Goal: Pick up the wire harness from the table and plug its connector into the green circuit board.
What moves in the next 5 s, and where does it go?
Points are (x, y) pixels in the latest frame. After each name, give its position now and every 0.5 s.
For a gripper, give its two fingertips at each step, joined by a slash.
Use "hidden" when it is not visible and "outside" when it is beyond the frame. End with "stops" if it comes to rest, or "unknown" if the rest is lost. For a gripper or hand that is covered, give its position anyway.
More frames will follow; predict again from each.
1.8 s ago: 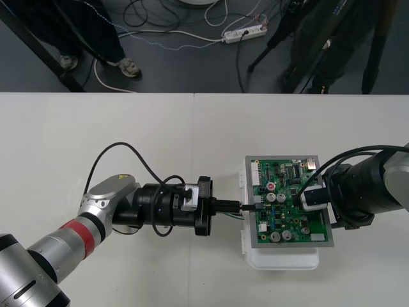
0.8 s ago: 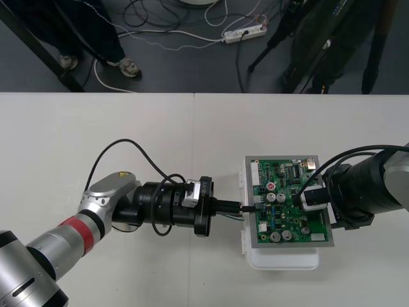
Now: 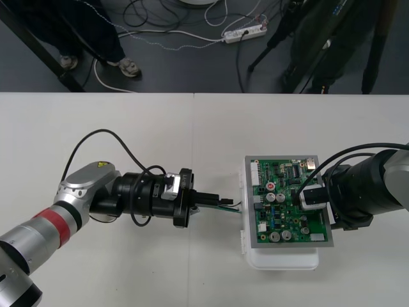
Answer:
wire harness with black connector: (213, 205) (213, 204) (214, 206) (216, 205) (219, 205) (220, 206) (221, 207) stops
robot's left gripper: (214, 205)/(215, 204) (215, 203)/(215, 202) (216, 209)/(216, 208) (223, 206)/(223, 205) (229, 207)/(229, 207) (232, 209)/(232, 208) (232, 210)/(233, 209) (235, 211)/(235, 210) stops

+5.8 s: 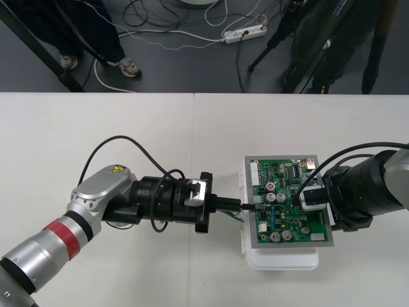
robot's left gripper: (236, 211)/(236, 210) (239, 209)/(239, 208) (240, 208)/(240, 207) (243, 209)/(243, 208) (243, 209)/(243, 208) (245, 218)/(244, 182) (224, 211)/(222, 170) (178, 197)/(177, 159) (146, 181)/(147, 142) (134, 145)/(133, 104) (133, 123)/(132, 82)
robot's right gripper: (330, 222)/(319, 183) (330, 223)/(319, 183) (330, 223)/(319, 183) (330, 223)/(319, 184) (330, 223)/(319, 184) (331, 223)/(320, 184) (355, 234)/(339, 193) (359, 203)/(346, 156) (352, 199)/(334, 145) (318, 168)/(311, 115) (321, 164)/(317, 103)

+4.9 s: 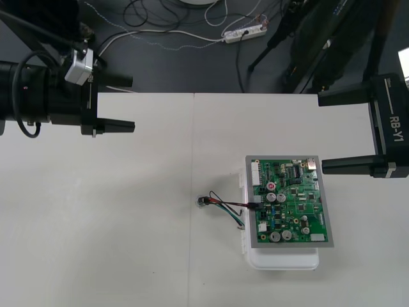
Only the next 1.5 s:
robot's left gripper: (132, 127)/(131, 87) (130, 116)/(130, 66) stops
robot's right gripper: (321, 161)/(317, 101) (325, 179)/(316, 117) stops

